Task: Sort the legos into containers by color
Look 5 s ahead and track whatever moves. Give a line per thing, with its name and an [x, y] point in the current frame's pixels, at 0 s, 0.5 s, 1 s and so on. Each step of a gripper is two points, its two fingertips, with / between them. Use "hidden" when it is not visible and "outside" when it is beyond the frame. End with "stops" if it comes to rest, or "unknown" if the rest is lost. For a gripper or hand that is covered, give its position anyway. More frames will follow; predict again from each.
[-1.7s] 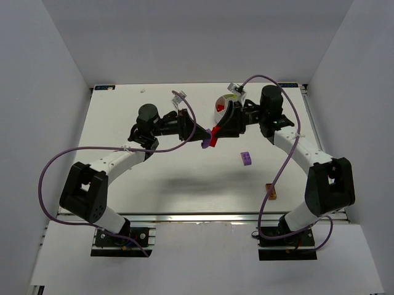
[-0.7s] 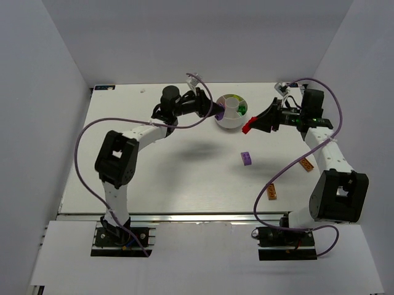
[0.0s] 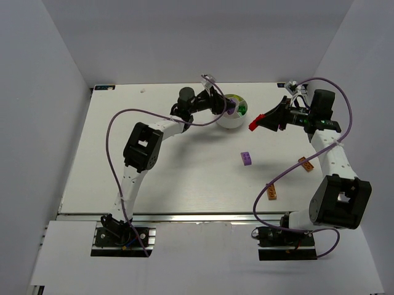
red lego: [257, 122] [257, 122] [257, 122] [253, 123] [238, 115] [221, 100] stops
robot's left gripper: [232, 102]/[235, 105] [231, 105]/[234, 108] [229, 101]/[236, 109] [227, 100]/[236, 109] [197, 97]/[209, 100] [162, 121]/[175, 118] [156, 130]/[170, 127] [152, 133]/[166, 127] [158, 133]/[159, 133] [159, 137]/[169, 132] [161, 139]/[169, 133]
robot's right gripper: [256, 121]/[258, 118] [256, 121]/[258, 118] [256, 121]/[258, 118] [255, 122]/[257, 119] [233, 115]/[237, 111] [218, 95]/[222, 90] [220, 99]/[223, 93] [217, 103]/[226, 90] [246, 118]/[248, 116] [238, 153]/[252, 149] [243, 158]/[254, 155]

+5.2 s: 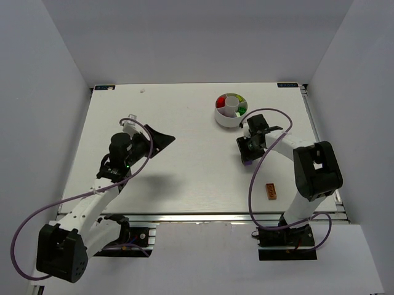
rectangular purple lego brick: [246, 159] [239, 157] [227, 154] [220, 153] [217, 154] [223, 129] [227, 115] stops
robot's left gripper: [167, 143]/[174, 137] [191, 154]/[198, 148] [210, 152]/[217, 147] [215, 151]/[219, 148] [217, 150]/[219, 149] [220, 132]/[223, 130] [228, 107]/[231, 107] [225, 109]/[229, 109] [226, 106]/[229, 105] [220, 107]/[231, 106] [202, 106]/[211, 105]
robot's right gripper: [243, 162]/[252, 159] [242, 163]/[248, 160] [228, 158]/[230, 152] [217, 158]/[218, 151] [216, 158]/[218, 148] [234, 142]/[234, 142] [255, 129]/[255, 129] [255, 129]/[255, 129] [255, 133]/[255, 133] [251, 136]/[261, 129] [273, 142]/[286, 138]

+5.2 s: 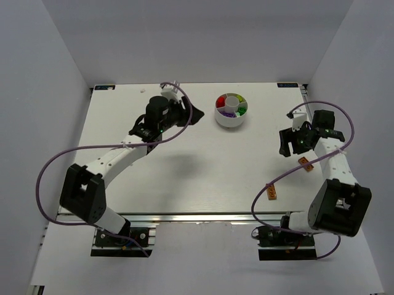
orange lego brick: [306, 164] [306, 164] [306, 164] [305, 164] [294, 159] [250, 147] [231, 146] hidden hidden [226, 114] [227, 100]
robot's left gripper: [194, 114]/[203, 113] [185, 138]/[195, 137] [186, 138]/[196, 136] [188, 139]/[198, 137] [202, 145]/[210, 143] [219, 144]/[226, 143] [222, 148]/[228, 148] [224, 148]/[226, 148] [223, 139]/[226, 139] [224, 106]/[226, 106] [224, 97]/[226, 97]
robot's right gripper: [280, 152]/[295, 147] [298, 162]/[313, 155] [302, 165]/[315, 159] [303, 169]/[310, 165] [294, 165]/[299, 162] [239, 155]/[241, 150] [226, 155]/[227, 149] [226, 154]/[228, 148] [231, 152]/[239, 136] [258, 143]/[262, 138] [256, 146]/[259, 143]

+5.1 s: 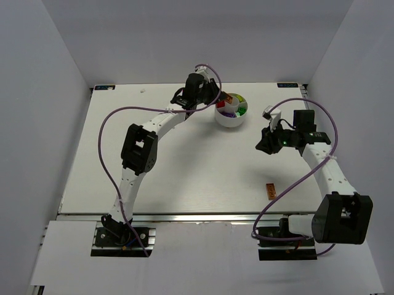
orange lego brick: [271, 191] [271, 191] [271, 191] [271, 191] [271, 191] [271, 191] [272, 191] [257, 169] [237, 146] [232, 147] [230, 147]
robot's left gripper: [224, 97]/[226, 97] [224, 93]/[226, 93] [225, 100]/[232, 98] [218, 97]/[226, 96] [194, 114]/[204, 111] [182, 135]/[193, 132] [181, 141]/[191, 137] [206, 148]/[215, 146] [226, 143]/[234, 141] [231, 143]/[236, 142] [234, 142]/[236, 142]
robot's right gripper: [256, 147]/[259, 144] [255, 149]/[259, 145] [255, 149]/[260, 144] [256, 158]/[265, 152] [263, 187]/[274, 181] [267, 197]/[276, 191] [272, 196]/[277, 192] [256, 171]/[260, 167] [236, 155]/[239, 149] [233, 153]/[236, 147] [233, 152]/[236, 146]

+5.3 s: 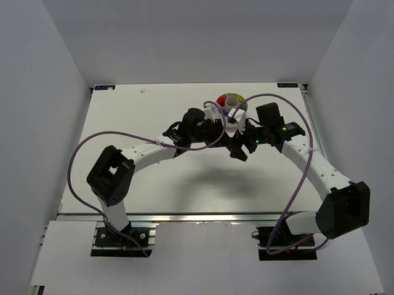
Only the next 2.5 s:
orange lego brick: [228, 147] [230, 113] [231, 101] [231, 100] [231, 103] [231, 104]
robot's left gripper: [232, 143]/[235, 143] [228, 108]/[230, 108] [230, 94]/[233, 94] [228, 94]/[231, 94] [224, 91]/[235, 91] [197, 105]/[211, 105]
robot's right gripper: [230, 155]/[238, 140] [251, 145]/[256, 139] [260, 145]/[260, 145] [260, 148]/[260, 148] [259, 150]/[263, 147] [269, 143]/[287, 137]

